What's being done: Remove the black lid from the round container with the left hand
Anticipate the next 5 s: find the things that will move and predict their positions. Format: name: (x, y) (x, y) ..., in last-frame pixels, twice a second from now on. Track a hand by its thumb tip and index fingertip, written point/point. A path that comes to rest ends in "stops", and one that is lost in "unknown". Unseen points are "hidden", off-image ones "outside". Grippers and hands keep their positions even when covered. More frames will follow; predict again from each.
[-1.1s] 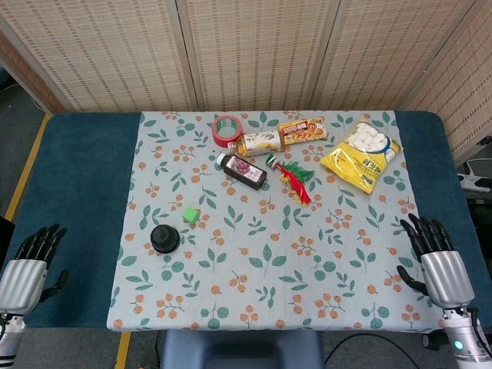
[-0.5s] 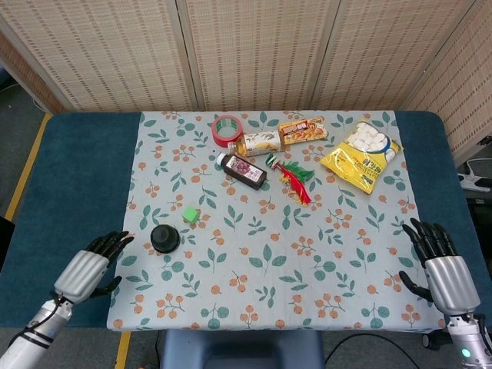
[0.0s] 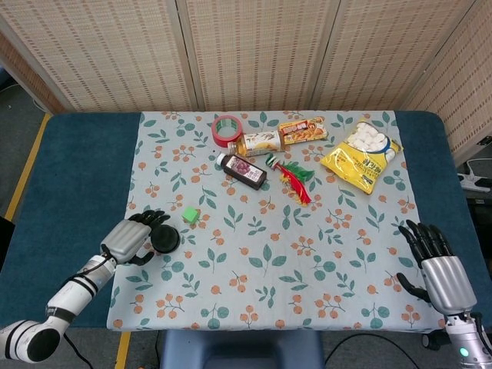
black dome lid: (165, 238) (165, 238) (165, 238) (164, 238) (163, 239) (161, 238) (157, 226) (162, 214) (164, 221) (155, 220) (181, 229)
round black container base with dice: (165, 239) (165, 239) (165, 239) (165, 239) (164, 240) (162, 240) (158, 228) (164, 216) (166, 223) (157, 222) (184, 232)
left robot hand: (152, 254)/(169, 217) (161, 255)/(184, 218) (160, 255)/(182, 220) (156, 255)/(176, 220) (155, 256)/(174, 226) (152, 255)/(172, 226) (148, 244)/(164, 212) (154, 235)/(169, 199) (158, 240)/(170, 205) (149, 239)/(161, 205) (175, 249)/(190, 213)
right robot hand: (398, 274)/(400, 227) (396, 276)/(396, 228) (396, 276)/(396, 228) (396, 275)/(396, 228) (395, 276)/(395, 228) (394, 277)/(394, 230) (393, 280)/(392, 232) (388, 282)/(386, 235) stops

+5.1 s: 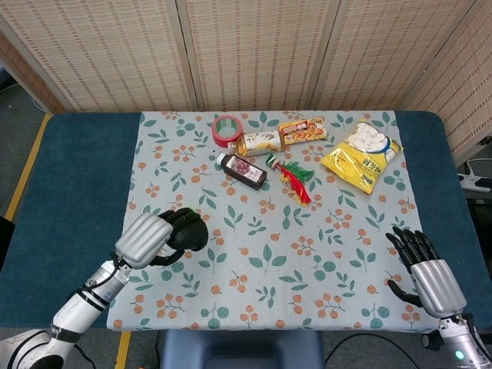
black dome lid: (188, 231) (150, 217) (155, 241) (156, 248) (158, 246) (158, 246) (158, 246) (158, 246) (158, 246) (155, 236) (127, 224)
round black container base with dice: (191, 234) (151, 218) (156, 243) (157, 250) (159, 247) stops
left robot hand: (181, 251)/(198, 215) (143, 234)/(157, 202) (147, 260)/(164, 227) (148, 266)/(169, 231) (152, 263)/(174, 227) (149, 261)/(172, 223) (145, 258)/(166, 221) (146, 260)/(165, 225) (144, 255)/(158, 228) (142, 249)/(157, 220) (117, 239)/(127, 208)

